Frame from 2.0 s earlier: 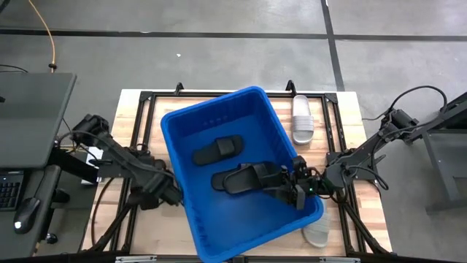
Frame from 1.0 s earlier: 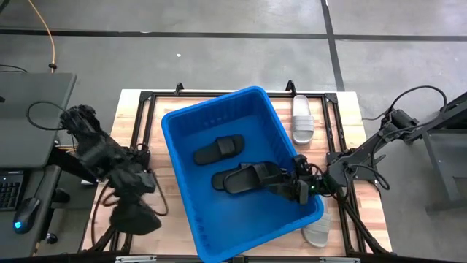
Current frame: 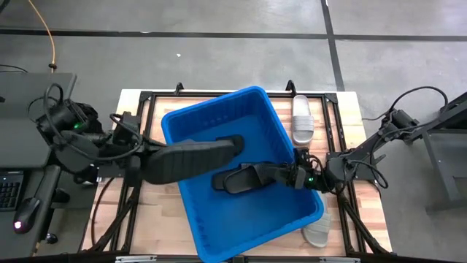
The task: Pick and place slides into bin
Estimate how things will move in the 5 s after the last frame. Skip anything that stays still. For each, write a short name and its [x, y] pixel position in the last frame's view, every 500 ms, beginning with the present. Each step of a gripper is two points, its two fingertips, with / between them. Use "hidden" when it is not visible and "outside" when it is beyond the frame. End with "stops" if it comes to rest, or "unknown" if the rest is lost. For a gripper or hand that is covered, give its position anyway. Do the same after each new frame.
black slide sandal: [188, 161] [207, 156] [214, 156] [221, 156] [226, 159] [226, 163] [227, 171] [236, 194] [262, 225] [286, 233] [291, 234]
robot's left gripper: [172, 150]/[172, 150] [189, 150]/[189, 150] [205, 143]/[205, 143] [209, 146]/[209, 146] [215, 164]/[215, 164] [217, 165]/[217, 165] [208, 161]/[208, 164] [189, 154]/[193, 165] [201, 182]/[203, 192] [222, 205]/[223, 213] [234, 183]/[231, 182]
robot's right gripper: [264, 168]/[259, 166] [264, 161]/[260, 162] [264, 156]/[258, 166] [256, 148]/[251, 160] [250, 144]/[248, 158] [248, 154]/[248, 157] [248, 160]/[248, 161] [253, 177]/[253, 178] [268, 196]/[267, 196] [291, 211]/[290, 211] [291, 212]/[291, 212]

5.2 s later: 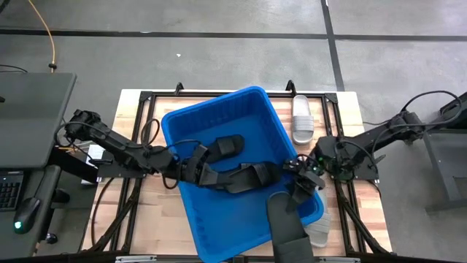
black slide sandal: [290, 235] [273, 233] [257, 231] [249, 229] [246, 225] [237, 203] [226, 176] [215, 149] [209, 128] [211, 126] [221, 130]
robot's left gripper: [233, 183]/[230, 181] [235, 184]/[233, 182] [232, 194]/[230, 192] [230, 200]/[228, 199] [229, 200]/[229, 200] [229, 198]/[229, 197] [208, 175]/[208, 175] [190, 135]/[190, 135] [183, 120]/[182, 120] [182, 116]/[182, 116] [190, 122]/[190, 122]
robot's right gripper: [288, 210]/[288, 210] [268, 200]/[268, 200] [251, 204]/[251, 204] [245, 202]/[245, 202] [243, 196]/[243, 196] [243, 196]/[242, 196] [253, 180]/[252, 178] [246, 170]/[245, 167] [241, 152]/[242, 146] [239, 140]/[243, 136] [238, 139]/[239, 139]

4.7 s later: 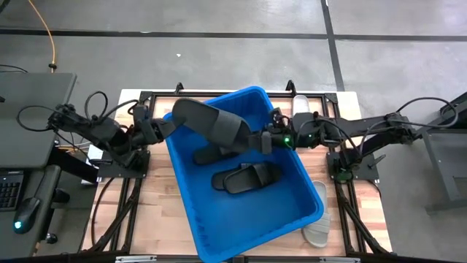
black slide sandal: [212, 125] [228, 134] [244, 143] [236, 146] [224, 144] [221, 144] [219, 145] [218, 148] [218, 148] [219, 148] [223, 147]
robot's left gripper: [184, 118]/[184, 118] [192, 123]/[191, 124] [189, 128]/[188, 128] [161, 113]/[158, 114] [158, 115]/[156, 116] [158, 117]/[155, 118] stops
robot's right gripper: [239, 138]/[242, 135] [240, 142]/[240, 142] [272, 144]/[273, 144] [258, 150]/[258, 150] [238, 139]/[238, 139] [237, 141]/[237, 141] [229, 139]/[229, 139] [229, 144]/[229, 144] [230, 143]/[234, 143] [230, 139]/[241, 136] [237, 134]/[248, 130]

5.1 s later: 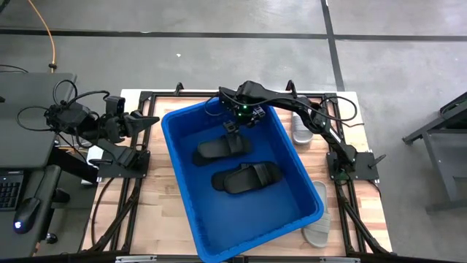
robot's left gripper: [160, 120]/[157, 121] [161, 121]/[159, 123] [161, 119]/[159, 120] [161, 115]/[160, 116] [161, 115]/[160, 116] [161, 113]/[160, 115] [162, 114]/[161, 116] [161, 110]/[161, 112] [158, 103]/[159, 105] [155, 97]/[155, 99] [152, 93]/[153, 94]
robot's right gripper: [237, 134]/[247, 130] [241, 130]/[251, 125] [239, 121]/[250, 116] [209, 138]/[204, 132] [226, 134]/[211, 130] [296, 96]/[282, 95] [306, 88]/[300, 92] [303, 94]/[301, 101] [300, 104]/[300, 112] [299, 121]/[303, 131] [300, 127]/[305, 137]

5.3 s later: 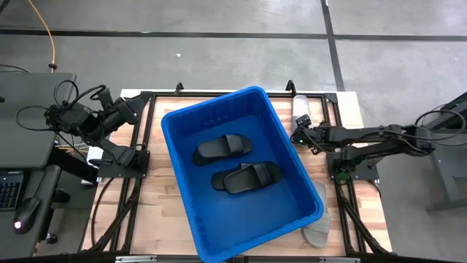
white slide sandal: [302, 120] [302, 119] [302, 118] [306, 109] [314, 85] [278, 105] [270, 134] [270, 157] [264, 170] [258, 182] [253, 194]
robot's left gripper: [151, 93]/[152, 94] [151, 93]/[152, 94] [151, 93]/[152, 94] [151, 93]/[153, 94] [151, 93]/[153, 94] [159, 105]/[159, 107] [179, 130]/[180, 129] [208, 159]/[207, 157] [216, 186]/[217, 181] [209, 193]/[208, 188] [196, 159]/[189, 155]
robot's right gripper: [300, 125]/[305, 134] [301, 118]/[305, 127] [298, 122]/[298, 122] [303, 112]/[303, 112] [313, 91]/[313, 91] [282, 106]/[282, 106] [283, 136]/[283, 136] [284, 158]/[284, 158] [273, 176]/[273, 176] [275, 185]/[275, 185] [259, 192]/[259, 192]

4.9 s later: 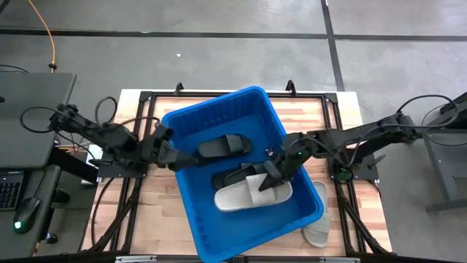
white slide sandal: [253, 193] [250, 202] [251, 206] [252, 207] [249, 207] stops
robot's left gripper: [198, 163]/[192, 159] [179, 141]/[168, 139] [169, 140]/[155, 139] [169, 141]/[156, 140] [166, 138]/[152, 138] [159, 131]/[144, 131] [159, 131]/[144, 131] [159, 131]/[144, 131] [159, 129]/[145, 131] [166, 118]/[156, 119] [171, 122]/[166, 125]
robot's right gripper: [261, 190]/[261, 190] [252, 199]/[252, 199] [252, 204]/[252, 204] [255, 204]/[255, 204] [254, 205]/[259, 206] [256, 208]/[268, 209] [251, 197]/[264, 198] [254, 188]/[267, 185] [269, 166]/[280, 160] [301, 166]/[307, 161] [333, 182]/[332, 180]

